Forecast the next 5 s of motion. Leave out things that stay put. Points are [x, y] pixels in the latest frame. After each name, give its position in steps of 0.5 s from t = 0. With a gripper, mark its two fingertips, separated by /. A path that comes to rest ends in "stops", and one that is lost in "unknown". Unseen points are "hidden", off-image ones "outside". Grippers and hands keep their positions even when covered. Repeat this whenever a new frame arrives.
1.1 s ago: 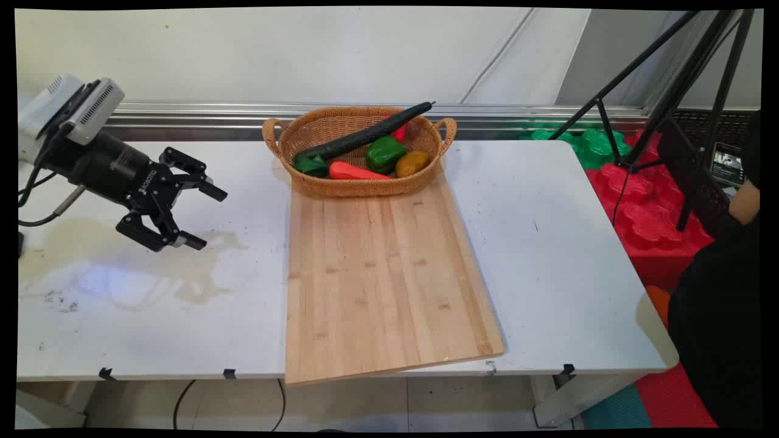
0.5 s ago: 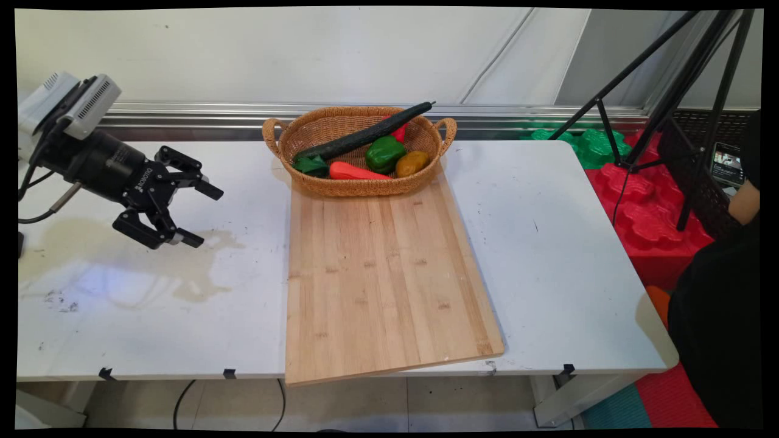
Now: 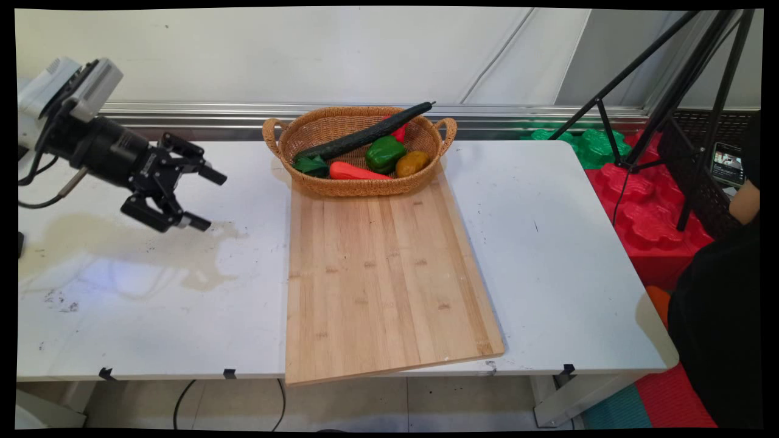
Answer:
long dark green cucumber: [365, 135] [365, 135] [365, 135] [365, 135] [365, 135] [365, 135] [365, 135] [366, 135] [366, 134] [366, 129] [364, 115]
black two-finger gripper: [225, 181]/[208, 226] [245, 144]/[238, 186] [267, 113]/[268, 152] [289, 102]/[295, 137] [309, 108]/[314, 142] [328, 114]/[332, 146] [337, 120]/[340, 151] [345, 126]/[347, 152] [351, 133]/[353, 149] [352, 129]/[354, 145] [348, 118]/[351, 134]

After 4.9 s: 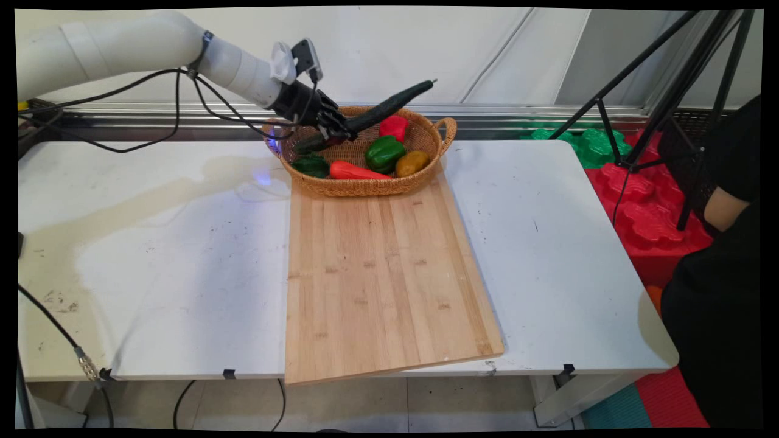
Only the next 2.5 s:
long dark green cucumber: [365, 119] [361, 103] [357, 108] [353, 117] [357, 174] [360, 220]
black two-finger gripper: [351, 122]/[353, 137] [343, 109]/[345, 126] [338, 114]/[340, 132] [334, 123]/[336, 142] [337, 178]/[337, 198] [340, 223]/[338, 242]

